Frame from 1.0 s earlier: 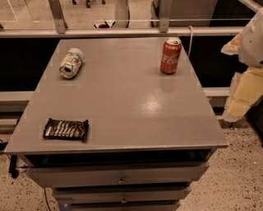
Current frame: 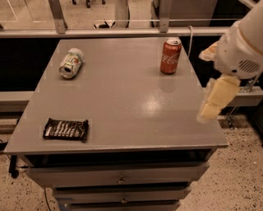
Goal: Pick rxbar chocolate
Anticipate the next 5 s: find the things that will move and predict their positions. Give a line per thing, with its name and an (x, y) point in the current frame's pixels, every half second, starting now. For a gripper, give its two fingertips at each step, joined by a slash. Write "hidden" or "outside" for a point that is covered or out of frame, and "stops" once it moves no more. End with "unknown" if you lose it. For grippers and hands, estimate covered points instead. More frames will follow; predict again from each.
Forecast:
black RXBAR chocolate bar: (66, 130) (66, 130) (66, 130) (66, 130) (66, 130) (66, 130) (66, 130) (66, 130) (68, 125) (69, 122) (69, 122)
robot gripper: (201, 120)/(200, 56) (156, 125)/(158, 66) (119, 130)/(124, 74) (95, 140)/(103, 83) (83, 143)/(93, 86) (77, 145)/(88, 88) (67, 148)/(81, 94) (64, 141)/(74, 105) (65, 131)/(70, 113) (67, 128)/(72, 110) (66, 128)/(72, 110)

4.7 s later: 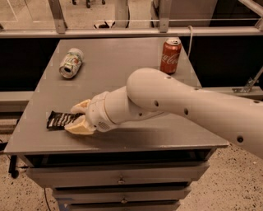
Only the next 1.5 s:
black RXBAR chocolate bar: (69, 122) (69, 122) (73, 111) (79, 95)
robot gripper: (66, 128)/(72, 110) (66, 128)/(72, 110) (70, 113)/(74, 100) (75, 92)/(77, 85)

